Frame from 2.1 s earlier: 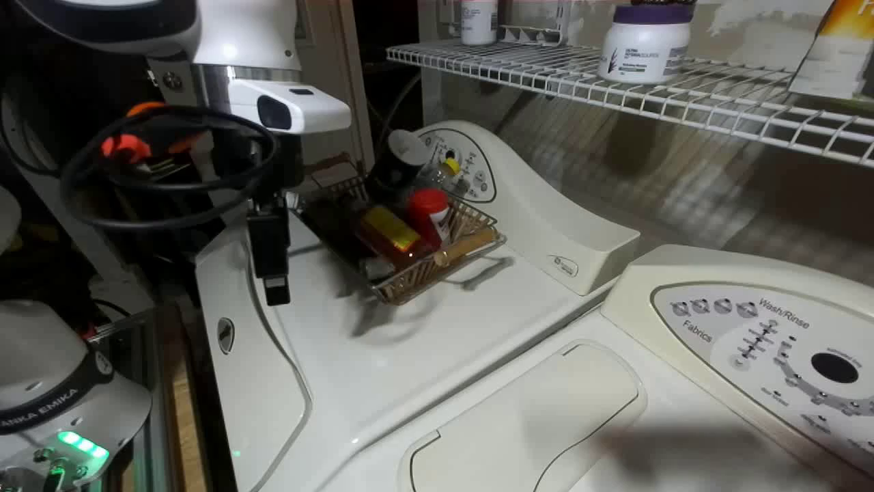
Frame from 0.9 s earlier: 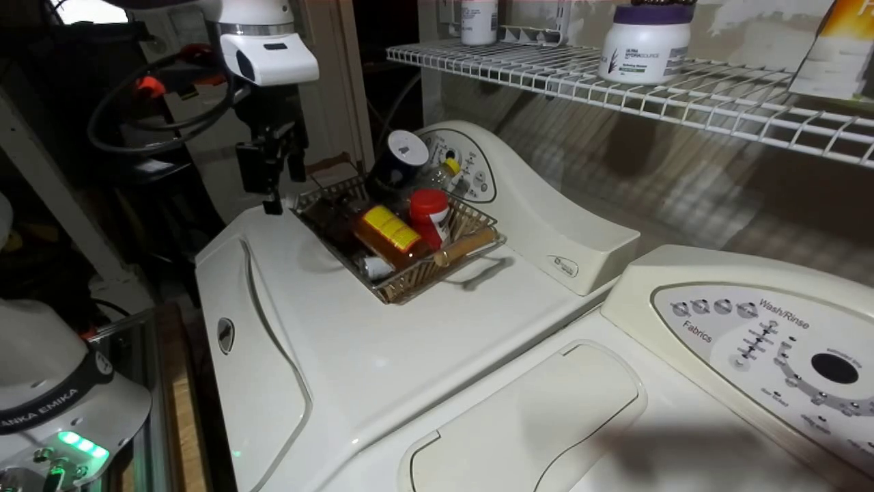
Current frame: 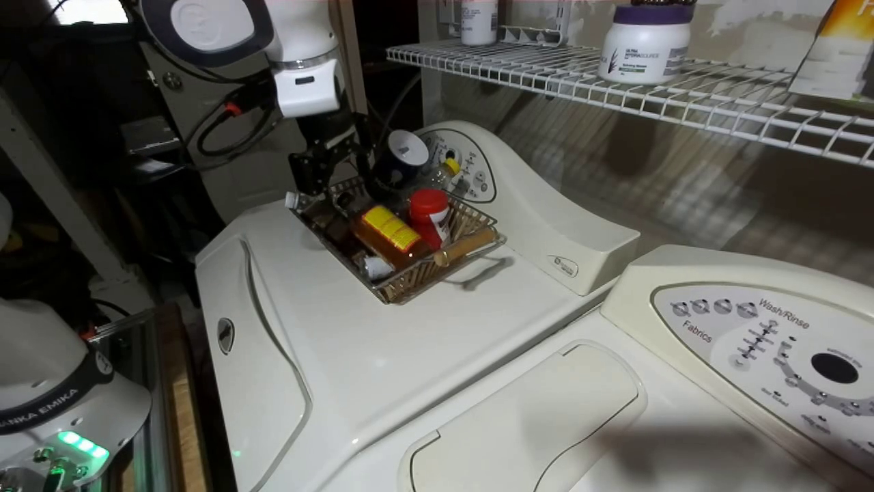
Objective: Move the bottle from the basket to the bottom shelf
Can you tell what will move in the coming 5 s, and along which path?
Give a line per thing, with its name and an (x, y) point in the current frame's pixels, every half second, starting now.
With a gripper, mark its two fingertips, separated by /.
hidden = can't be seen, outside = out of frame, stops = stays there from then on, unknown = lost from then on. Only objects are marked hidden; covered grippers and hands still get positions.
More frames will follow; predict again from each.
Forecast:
gripper: (330, 207)/(365, 178) (337, 218)/(371, 190) (345, 223)/(369, 203) (347, 222)/(367, 205) (354, 210)/(375, 194) (368, 188)/(382, 180) (377, 182)/(385, 178) (351, 195)/(379, 175) (345, 208)/(383, 179) (348, 212)/(385, 185) (358, 210)/(381, 193)

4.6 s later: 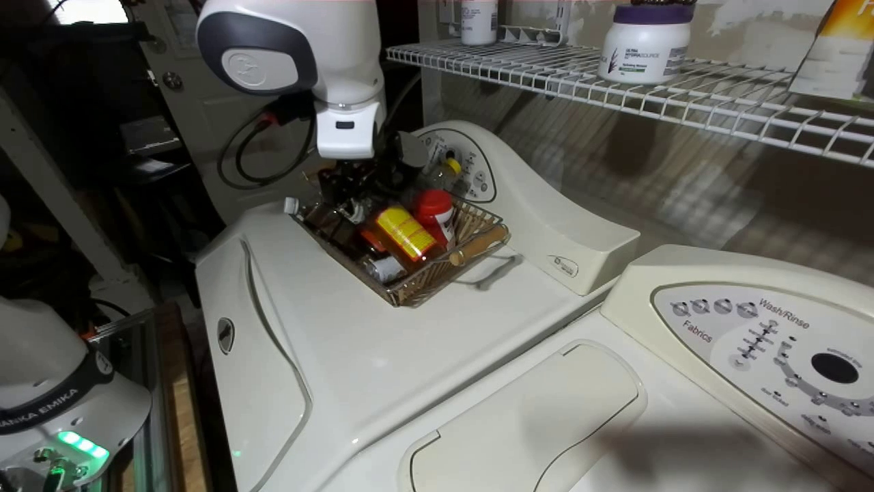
amber bottle with yellow label: (399, 232) (398, 231) (396, 229) (391, 214) (386, 182) (384, 182) (385, 162) (389, 104) (402, 30) (412, 11) (421, 13)
gripper: (350, 212)/(386, 185) (358, 210)/(377, 197) (359, 204)/(374, 195) (352, 184)/(369, 175) (345, 142)/(363, 131) (344, 141)/(362, 131) (346, 122)/(365, 112) (358, 58)/(380, 50) outside outside outside

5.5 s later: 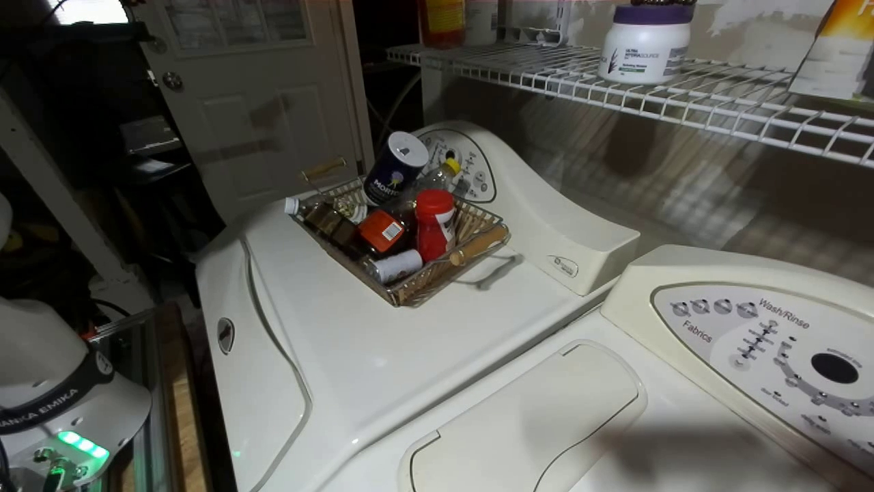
amber bottle with yellow label: (440, 5) (480, 2) (499, 3) (509, 5) (511, 7) stops

